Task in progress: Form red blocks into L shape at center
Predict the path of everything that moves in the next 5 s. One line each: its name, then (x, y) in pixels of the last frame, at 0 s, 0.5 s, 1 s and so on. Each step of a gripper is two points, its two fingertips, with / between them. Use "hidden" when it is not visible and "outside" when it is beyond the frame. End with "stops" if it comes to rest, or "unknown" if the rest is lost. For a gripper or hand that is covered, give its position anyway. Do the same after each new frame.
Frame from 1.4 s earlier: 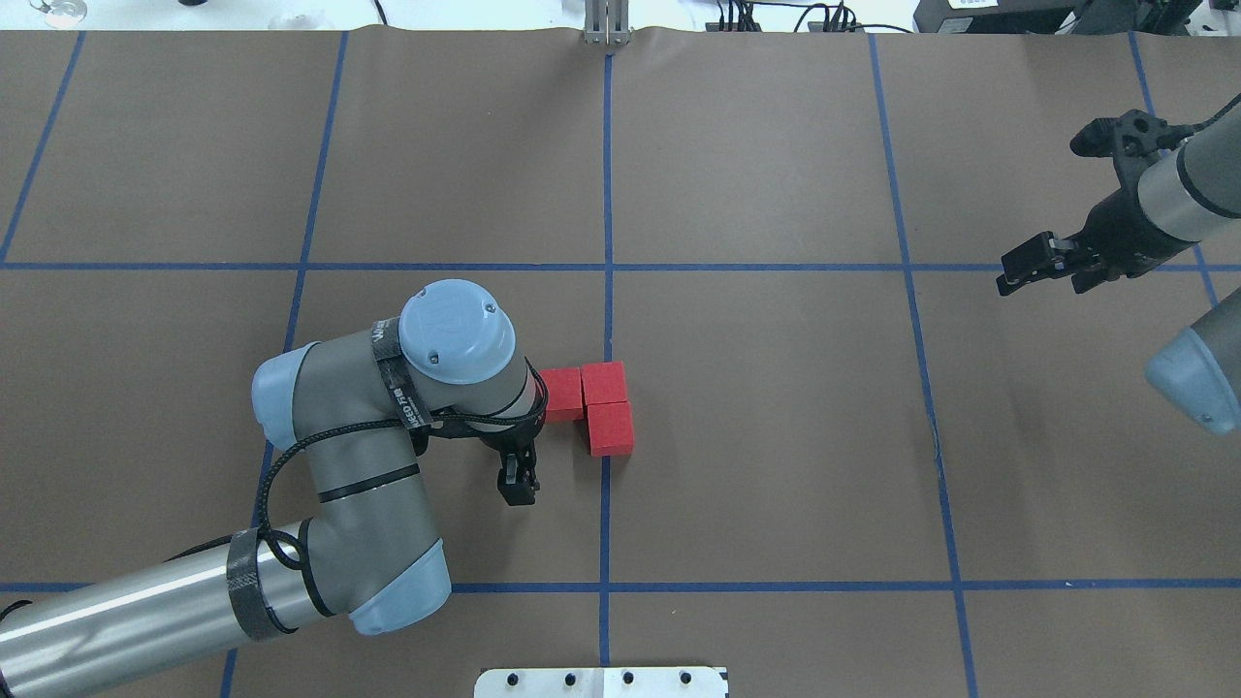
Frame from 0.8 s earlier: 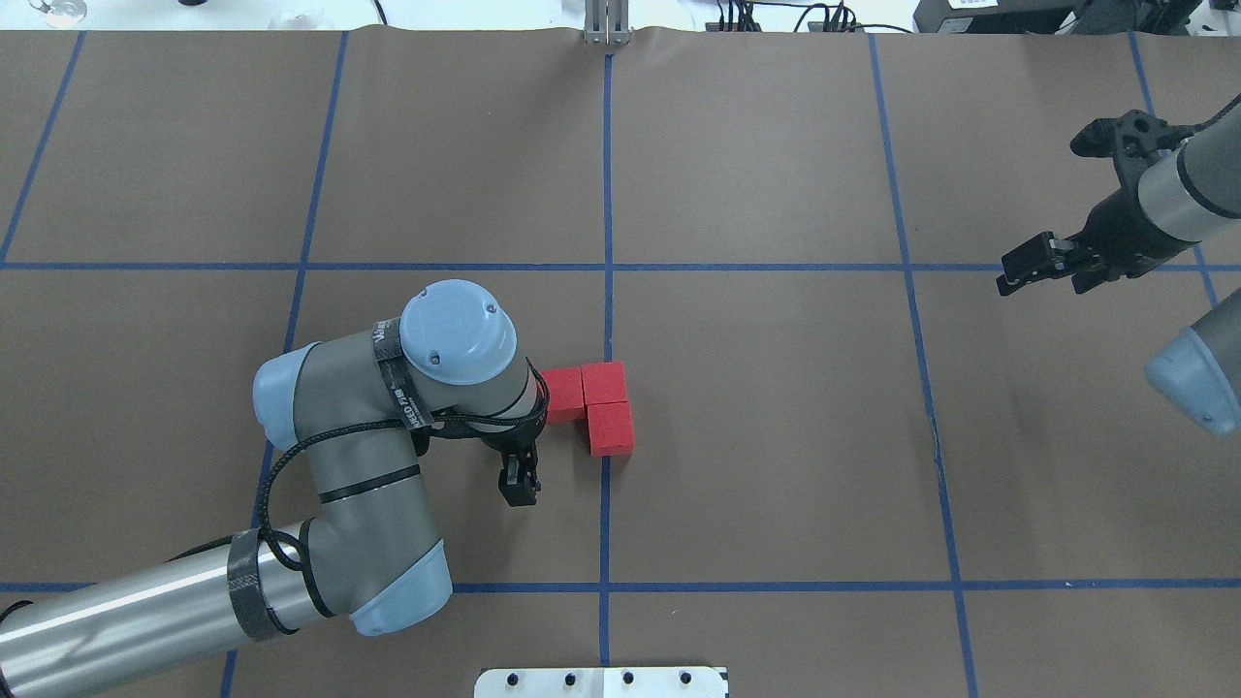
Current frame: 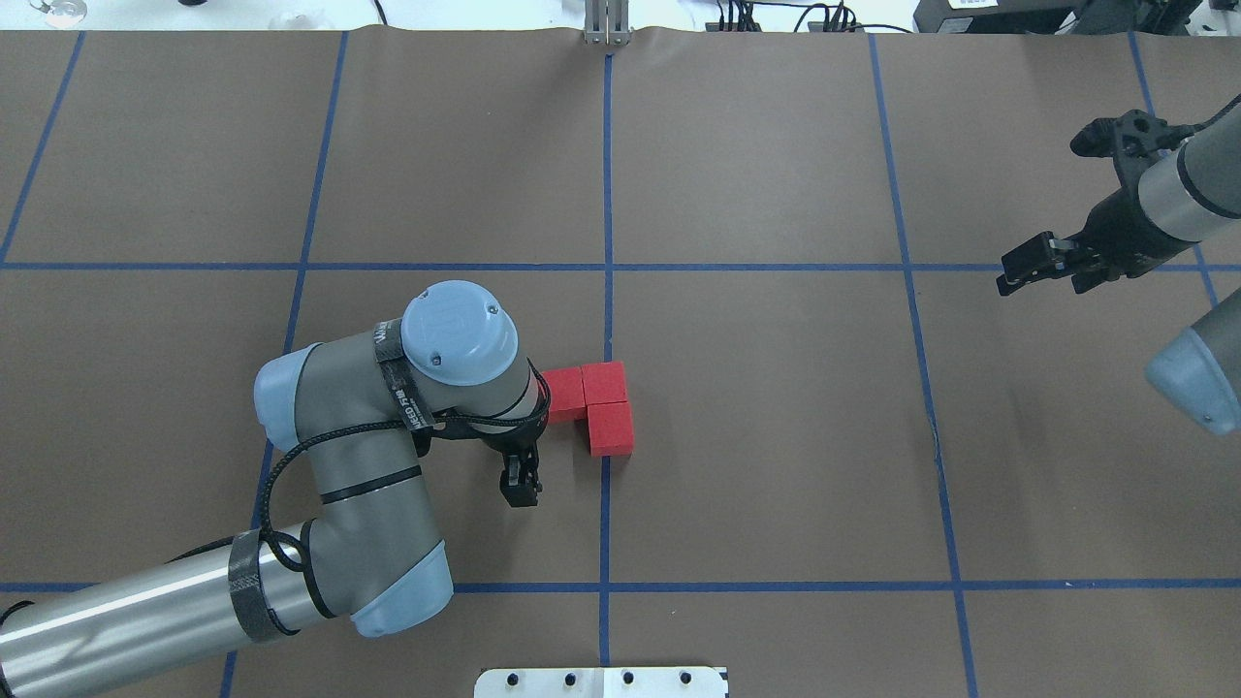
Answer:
robot's left gripper: (536, 488)/(538, 417) (537, 488)/(539, 417) (537, 488)/(539, 417) (503, 502)/(511, 428) (376, 497)/(412, 424) (219, 423)/(287, 364) (16, 313)/(103, 282) outside outside outside outside
robot's right gripper: (1003, 290)/(1073, 287) (1003, 290)/(1073, 287) (1003, 290)/(1073, 286) (1004, 290)/(1074, 287) (1011, 292)/(1082, 289) (1068, 251)/(1143, 253) (1156, 232)/(1233, 234) outside outside outside outside

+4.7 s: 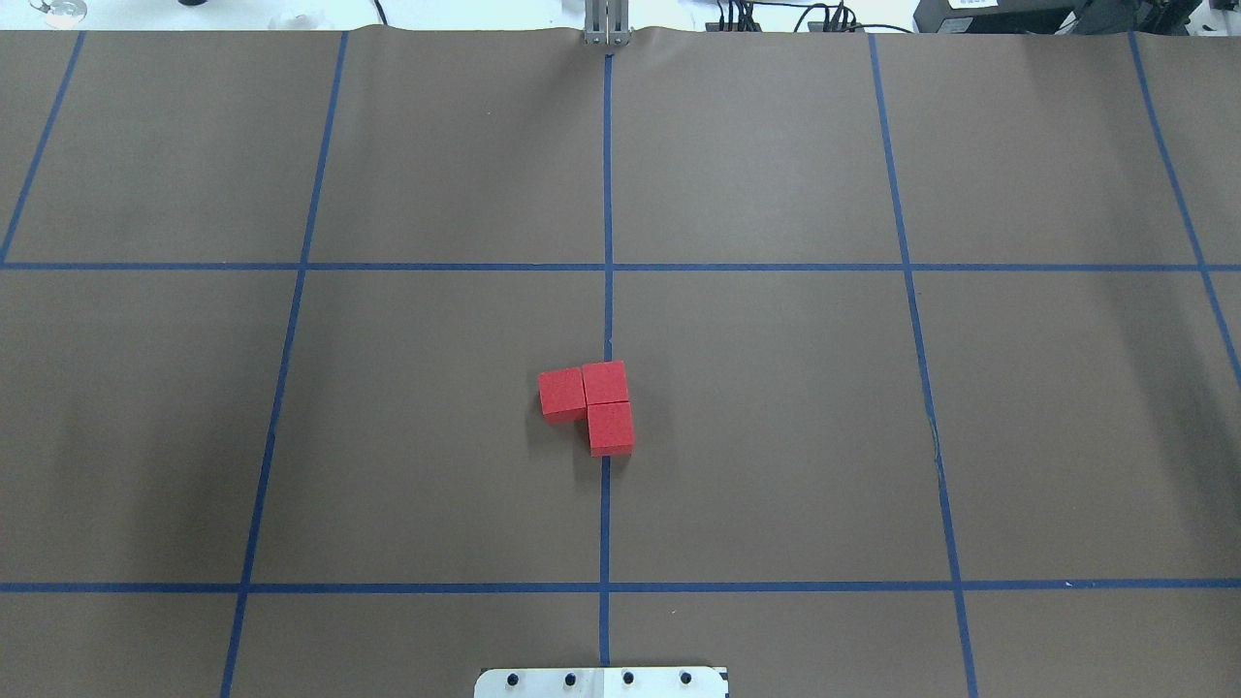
robot's right gripper: outside outside outside outside outside outside stops

